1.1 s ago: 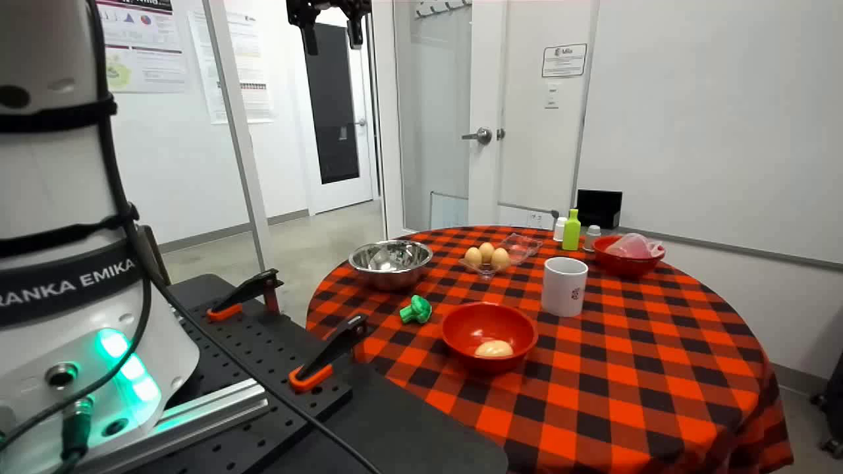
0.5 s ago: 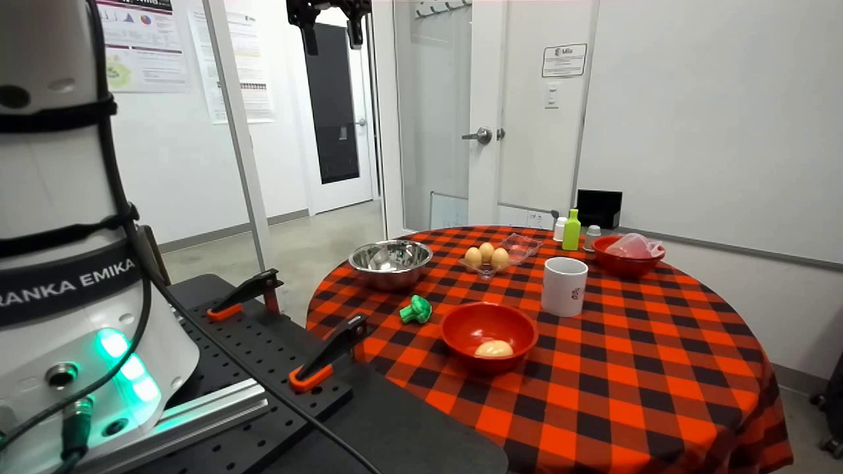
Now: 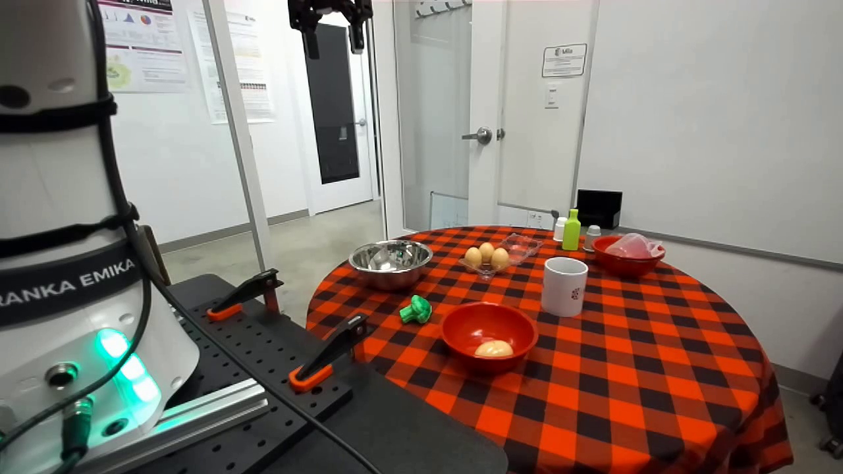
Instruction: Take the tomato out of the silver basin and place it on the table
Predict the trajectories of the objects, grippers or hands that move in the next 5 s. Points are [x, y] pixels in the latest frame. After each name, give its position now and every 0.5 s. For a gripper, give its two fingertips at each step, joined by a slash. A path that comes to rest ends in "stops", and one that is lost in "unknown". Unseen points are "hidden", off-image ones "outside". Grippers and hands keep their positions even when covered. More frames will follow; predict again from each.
gripper: [359, 54]/[318, 60] [384, 93]/[345, 95] [405, 137]/[366, 135] [406, 178]/[369, 171] [402, 206]/[368, 195] [397, 232]/[365, 219] [401, 244]/[370, 235] [409, 252]/[377, 247] [410, 256]/[378, 254] [409, 260]/[377, 258] [413, 267]/[380, 265]

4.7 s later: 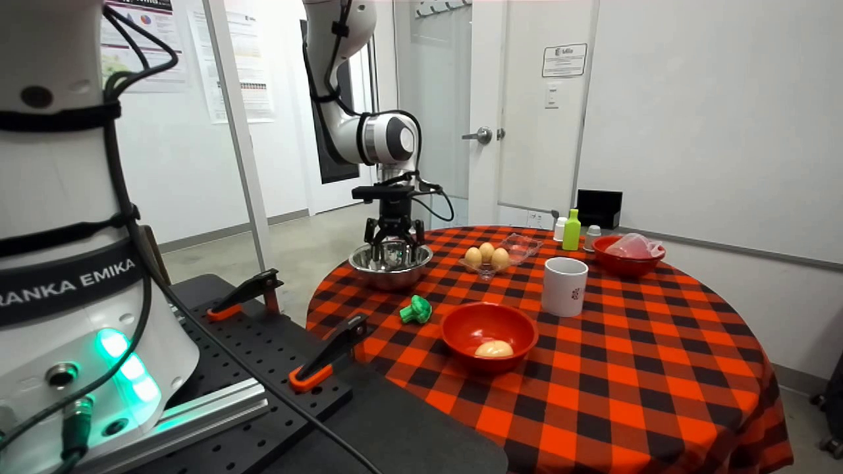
red tomato: hidden hidden hidden hidden hidden [412, 234] [444, 223] [473, 237] [483, 259] [487, 279] [487, 290]
gripper: [410, 264]/[378, 261] [415, 269]/[382, 268] [415, 273]/[384, 272] [411, 276]/[389, 276] [412, 273]/[391, 272] [420, 240]/[399, 240] [455, 219]/[434, 220] [488, 234]/[465, 234] [497, 258]/[474, 258] [500, 278]/[477, 276] [500, 289]/[479, 287]

